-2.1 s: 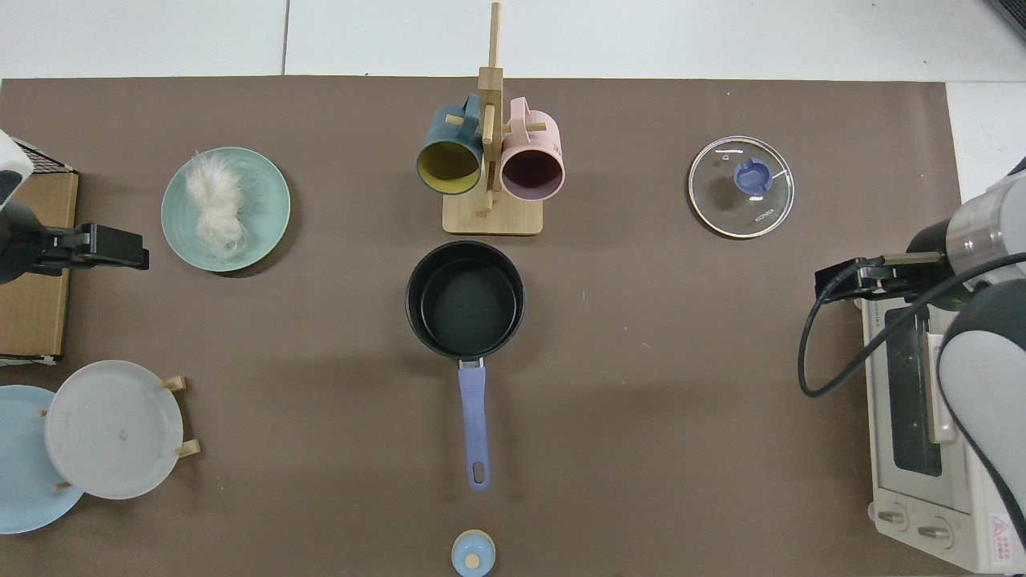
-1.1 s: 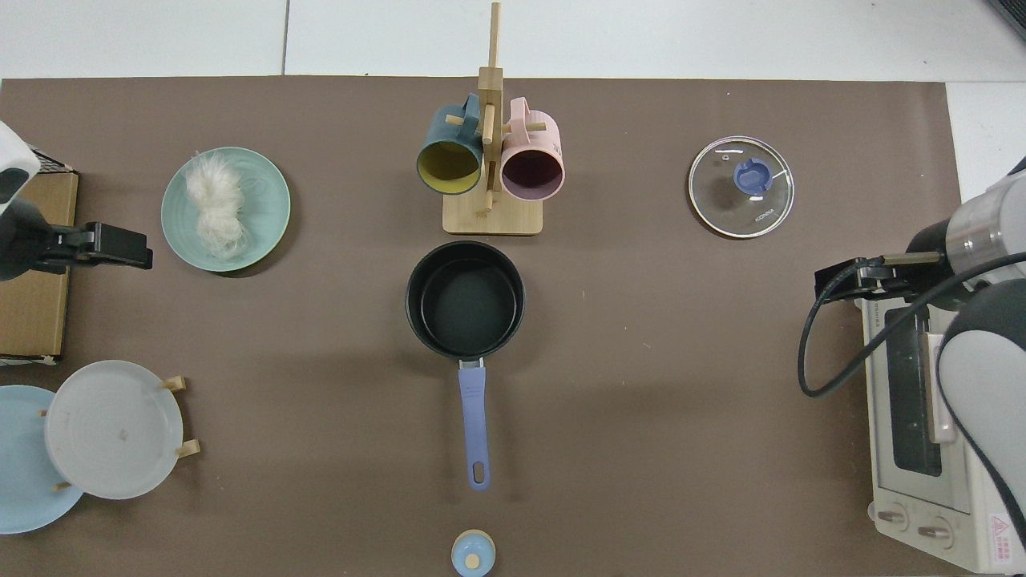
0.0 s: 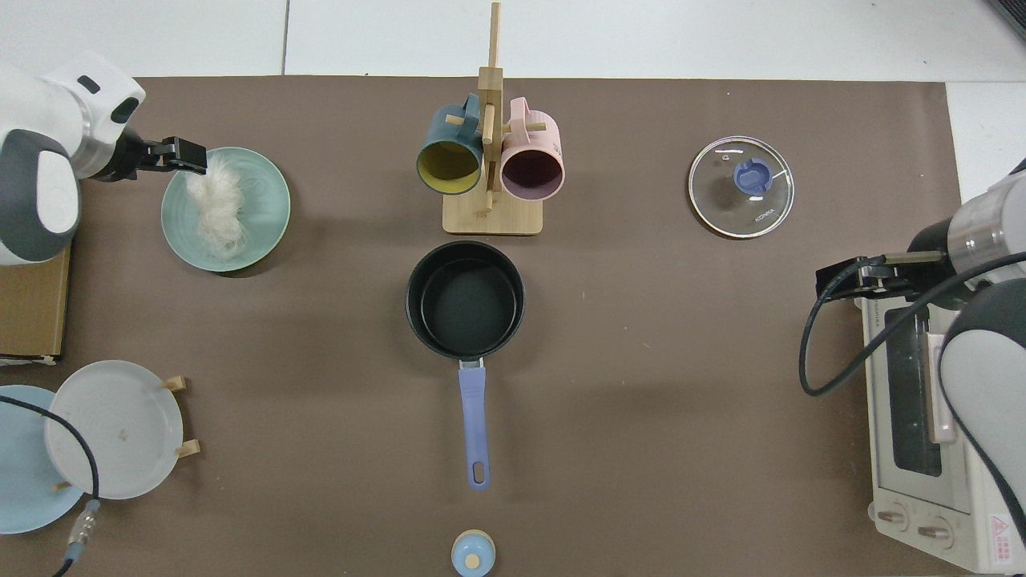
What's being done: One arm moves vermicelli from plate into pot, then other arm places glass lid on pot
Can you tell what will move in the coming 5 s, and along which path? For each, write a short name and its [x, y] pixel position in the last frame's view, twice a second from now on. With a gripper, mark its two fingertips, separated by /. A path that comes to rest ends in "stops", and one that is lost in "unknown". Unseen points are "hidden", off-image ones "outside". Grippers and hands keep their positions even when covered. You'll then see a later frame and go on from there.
white vermicelli bundle: [216, 205] [216, 205] [218, 208] [221, 210] [241, 213] [325, 239] [444, 302] [461, 311] [465, 308] [467, 297] [467, 297]
left gripper: [207, 171]/[205, 151] [230, 171]/[230, 152] [239, 178]/[237, 155] [234, 179]/[232, 159] [246, 178]/[245, 159] [327, 195]/[329, 178] [460, 259]/[463, 245] [480, 272]/[482, 259] [482, 270]/[483, 254] [471, 245]/[472, 223] [338, 215]/[345, 193]
right gripper: [818, 298]/[818, 276] [820, 295]/[820, 273] [801, 237]/[801, 212] [763, 191]/[762, 163] [748, 181]/[746, 153] [744, 187]/[744, 160] [748, 189]/[748, 163] stops

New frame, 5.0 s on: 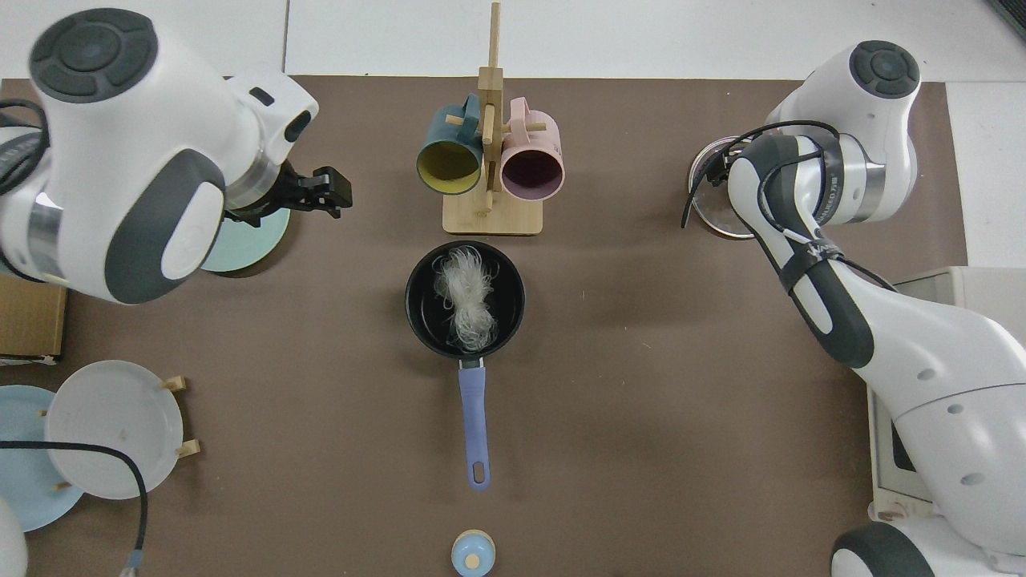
glass lid with blue knob: [741, 188] [740, 187] [724, 190] [628, 234] [490, 300] [474, 306] [469, 306] stops
left gripper: [341, 215]/[348, 192] [137, 241]/[136, 225] [144, 246]/[143, 230] [137, 258]/[137, 242] [143, 267]/[143, 252] [128, 269]/[128, 253] [127, 267]/[126, 251] [124, 264]/[123, 248] [129, 265]/[129, 249] stops
right gripper: [752, 188]/[752, 168] [751, 187]/[751, 168] [734, 189]/[734, 170] [633, 234]/[633, 215] [490, 303]/[490, 284] [472, 309]/[472, 290] [467, 309]/[467, 290] stops

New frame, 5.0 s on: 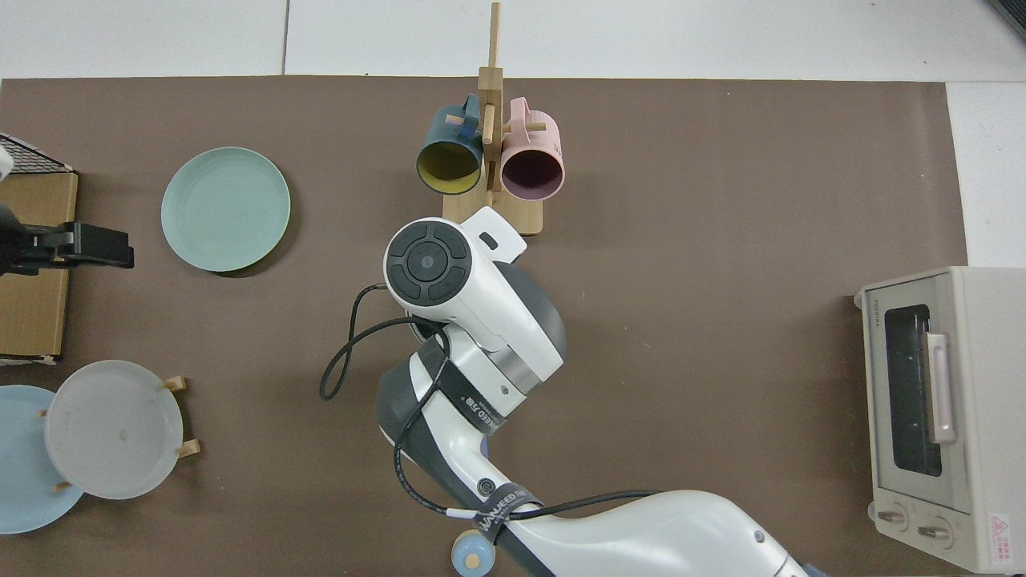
right gripper: [463, 305]/[463, 285] [462, 308]/[462, 280] [457, 294]/[457, 266] [475, 270]/[475, 241] [542, 245]/[542, 217] [736, 202]/[736, 173] [778, 223]/[777, 194] [812, 269]/[811, 243] [798, 268]/[797, 244] [786, 279]/[784, 255] [790, 285]/[789, 262]

